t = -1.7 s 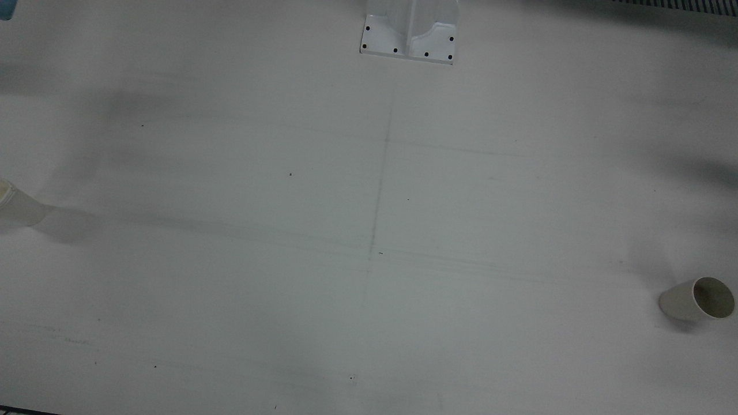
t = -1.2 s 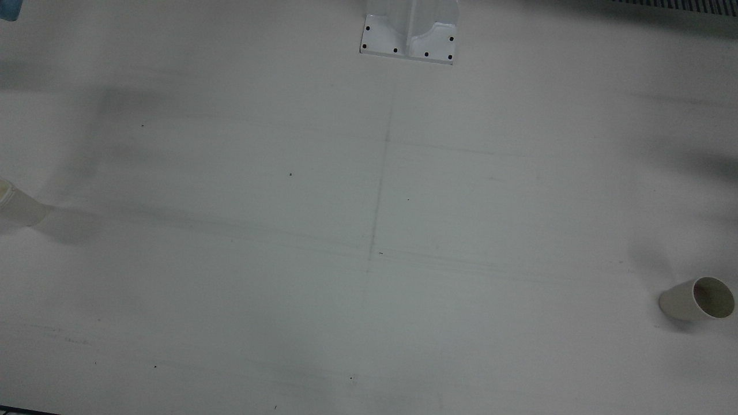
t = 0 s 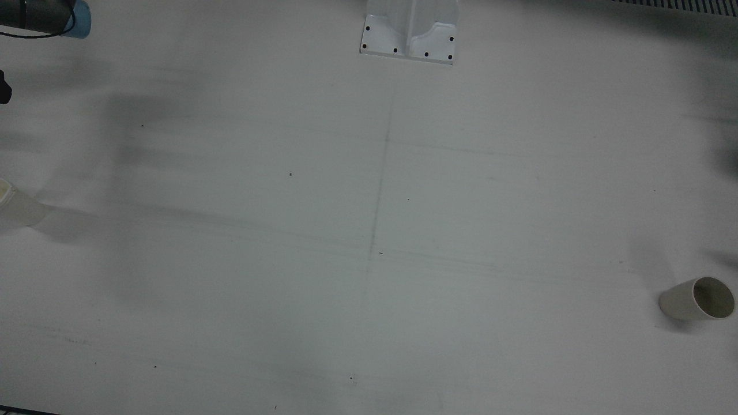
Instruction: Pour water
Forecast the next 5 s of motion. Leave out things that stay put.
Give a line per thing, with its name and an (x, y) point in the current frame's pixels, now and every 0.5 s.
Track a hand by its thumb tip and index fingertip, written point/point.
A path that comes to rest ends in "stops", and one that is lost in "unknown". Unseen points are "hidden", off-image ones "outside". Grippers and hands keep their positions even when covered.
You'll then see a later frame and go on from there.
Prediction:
right robot hand: outside outside (719, 247)/(737, 350) (715, 251)/(737, 352) (706, 253)/(730, 353) (692, 254)/(717, 355) (679, 256)/(705, 356) (677, 257)/(692, 332) (677, 261)/(683, 313) (673, 274)/(684, 313) (676, 287)/(689, 315)

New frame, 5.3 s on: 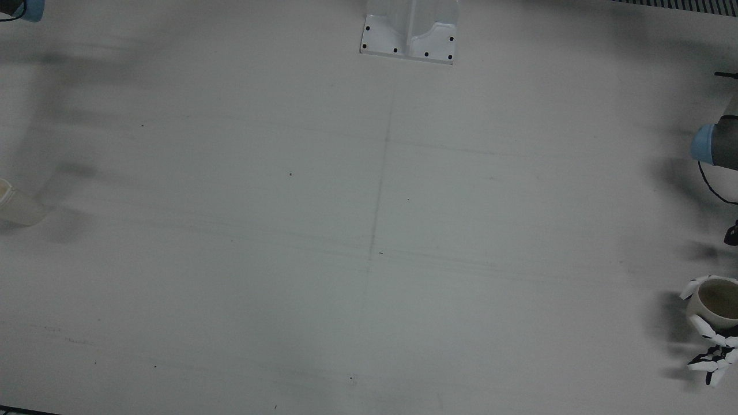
white paper cup: (15, 204) (15, 204) (15, 204) (15, 204) (15, 211) (12, 219) (7, 211) (3, 206) hidden hidden hidden
beige paper cup: (715, 302) (716, 302) (718, 301) (718, 301) (719, 301) (720, 301) (720, 302) (707, 295) (669, 276) (521, 229) (430, 200)
left robot hand: outside outside outside outside (20, 195)/(0, 236) (24, 207)/(0, 246) (12, 203)/(0, 236) (5, 201)/(0, 229) outside outside outside
right robot hand: (681, 296)/(693, 316) (683, 295)/(694, 315) (685, 294)/(696, 314) (686, 294)/(696, 314) (687, 294)/(697, 314) (689, 294)/(699, 314) (689, 295)/(700, 314) (675, 287)/(683, 307) (635, 266)/(637, 288) (519, 211)/(493, 238) (446, 176)/(403, 206)

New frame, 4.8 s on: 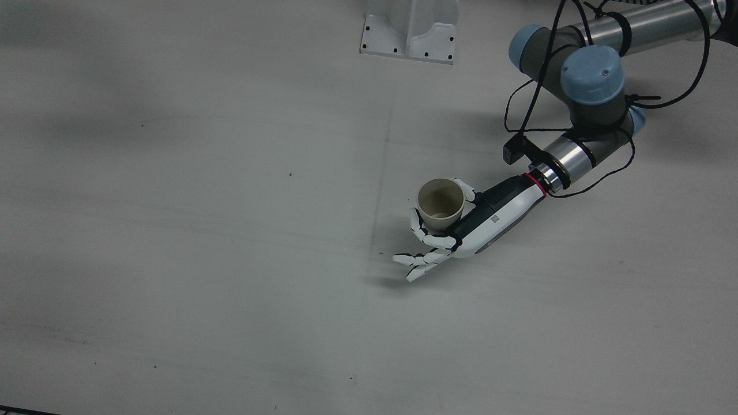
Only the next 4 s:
white paper cup: hidden hidden hidden (243, 120) hidden hidden hidden hidden (32, 280)
beige paper cup: (441, 204) (418, 195) (396, 186) (380, 179) (493, 213) (592, 240) (642, 247) (692, 254) (697, 258)
right robot hand: (455, 181)/(414, 210) (434, 170)/(391, 200) (413, 159)/(367, 191) (396, 151)/(350, 184) (483, 193)/(463, 219) (561, 228)/(562, 248) (610, 235)/(613, 255) (660, 243)/(664, 262) (667, 247)/(671, 266)

